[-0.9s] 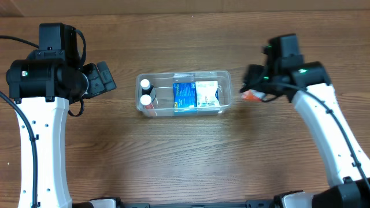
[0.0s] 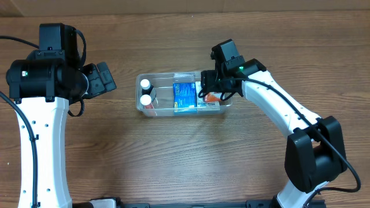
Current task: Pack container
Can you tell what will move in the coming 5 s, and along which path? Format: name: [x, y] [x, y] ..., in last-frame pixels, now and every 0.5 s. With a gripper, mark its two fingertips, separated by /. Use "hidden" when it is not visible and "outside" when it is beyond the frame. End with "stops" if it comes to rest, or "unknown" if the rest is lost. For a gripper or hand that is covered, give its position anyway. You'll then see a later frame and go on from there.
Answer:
robot's left gripper: [75, 96]/[109, 82] [75, 97]/[109, 82] [79, 87]/[112, 75] [88, 92]/[120, 83] [77, 112]/[112, 103] [79, 137]/[114, 128] stops
robot's right gripper: [203, 85]/[222, 84] [200, 85]/[226, 84] [238, 46]/[267, 52] [262, 59]/[291, 68] [267, 103]/[297, 110] [268, 118]/[298, 125] [268, 122]/[298, 128] [272, 128]/[303, 133] [268, 117]/[300, 116] [262, 119]/[294, 115] [261, 119]/[293, 115]

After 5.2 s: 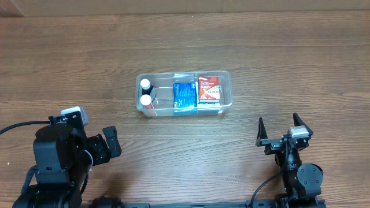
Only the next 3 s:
robot's left gripper: [79, 137]/[114, 129] [83, 141]/[118, 136] [101, 118]/[133, 122] [105, 120]/[136, 125] stops

